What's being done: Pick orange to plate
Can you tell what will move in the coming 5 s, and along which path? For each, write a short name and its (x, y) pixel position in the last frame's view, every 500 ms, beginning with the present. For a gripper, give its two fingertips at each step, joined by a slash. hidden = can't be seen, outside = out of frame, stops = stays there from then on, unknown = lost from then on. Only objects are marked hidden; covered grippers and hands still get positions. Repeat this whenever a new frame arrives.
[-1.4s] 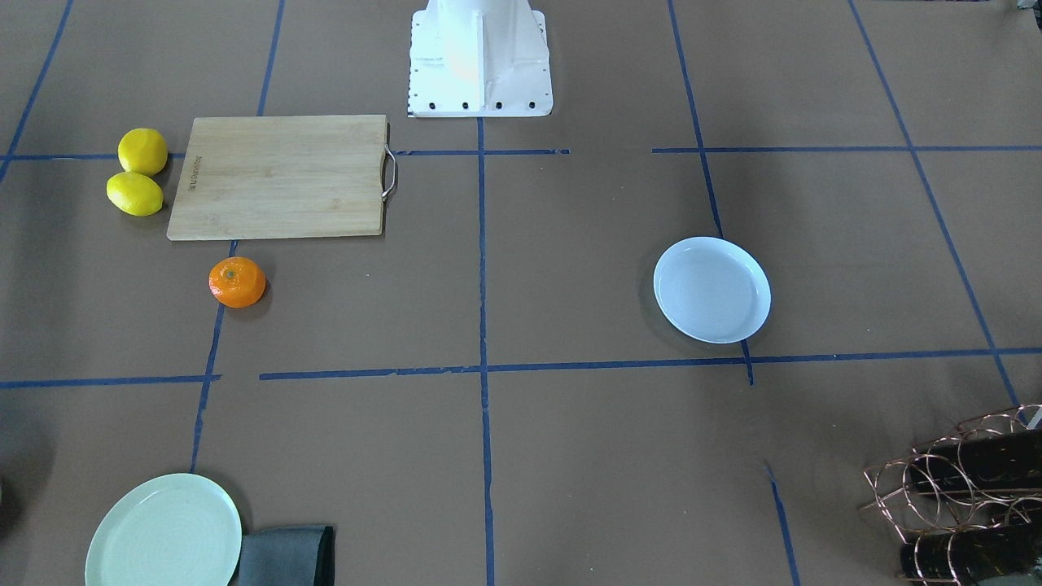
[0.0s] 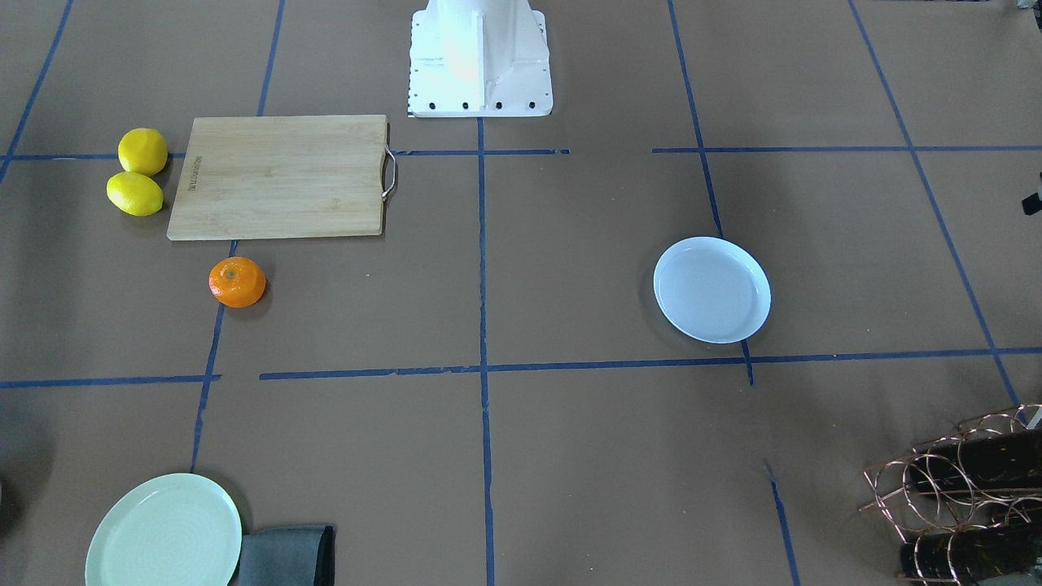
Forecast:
pale blue plate: (711, 290) (711, 290) (711, 290) (711, 290) (711, 290) (690, 283) (627, 264) (564, 245) (525, 246) (491, 251) (480, 252)
robot's left gripper: outside/(1028, 210) (918, 249)/(868, 233) (824, 266)/(778, 260) (795, 278)/(752, 274) (785, 286)/(748, 282) (769, 286)/(746, 284) (743, 278)/(742, 278) (633, 252)/(632, 252) (541, 245)/(540, 244) (537, 252)/(534, 251) (540, 250)/(514, 241)

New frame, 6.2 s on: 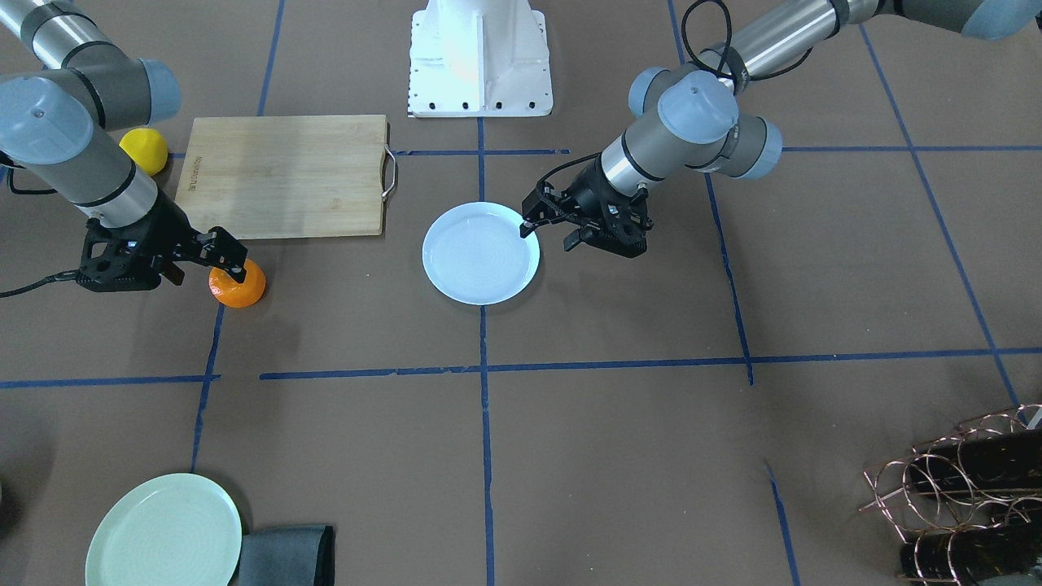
orange: (238, 282) (238, 282) (238, 282) (238, 282) (263, 281) (342, 279) (412, 273) (468, 259) (476, 254) stops
robot's left gripper: (560, 248)/(520, 234) (567, 247)/(520, 231) (568, 247)/(521, 231) (568, 247)/(521, 231) (567, 239)/(519, 220) (623, 218)/(576, 196) (664, 218)/(619, 198) stops
robot's right gripper: (244, 280)/(187, 282) (257, 279)/(201, 281) (268, 282)/(213, 284) (273, 286)/(219, 288) (283, 286)/(239, 289) (400, 286)/(358, 286) (487, 275)/(445, 273) (502, 266)/(461, 265) (500, 263)/(459, 261) stops

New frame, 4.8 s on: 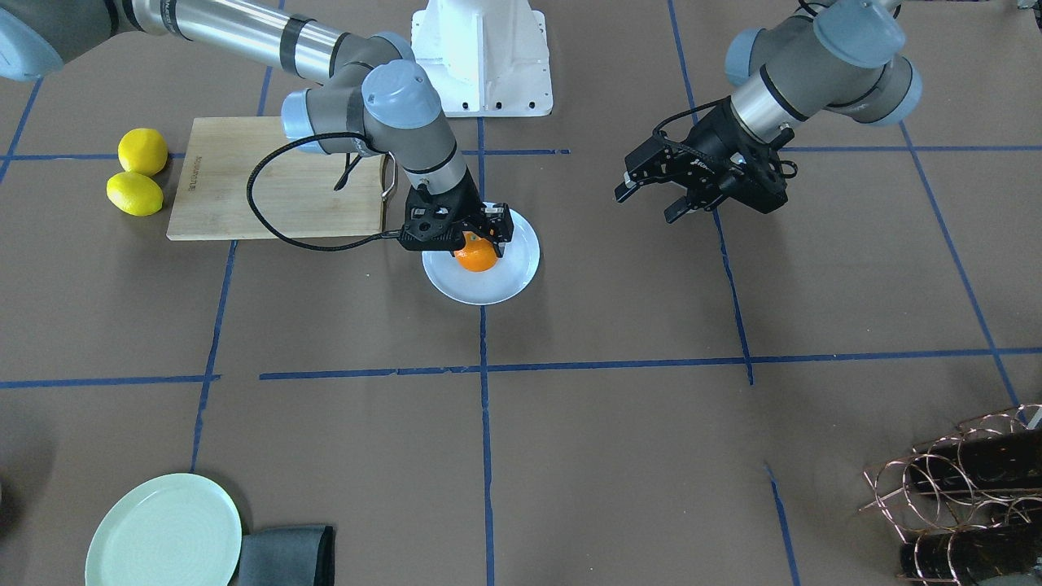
robot's left gripper: (663, 219)/(617, 198) (662, 219)/(617, 198) (663, 218)/(617, 198) (687, 235)/(641, 216) (850, 288)/(794, 267) outside/(1005, 268) outside outside outside outside/(1030, 205) outside/(1032, 209)
robot's right gripper: (502, 257)/(462, 256) (503, 255)/(454, 254) (482, 215)/(429, 218) (351, 208)/(298, 210) (143, 252)/(81, 259) outside outside outside outside outside outside

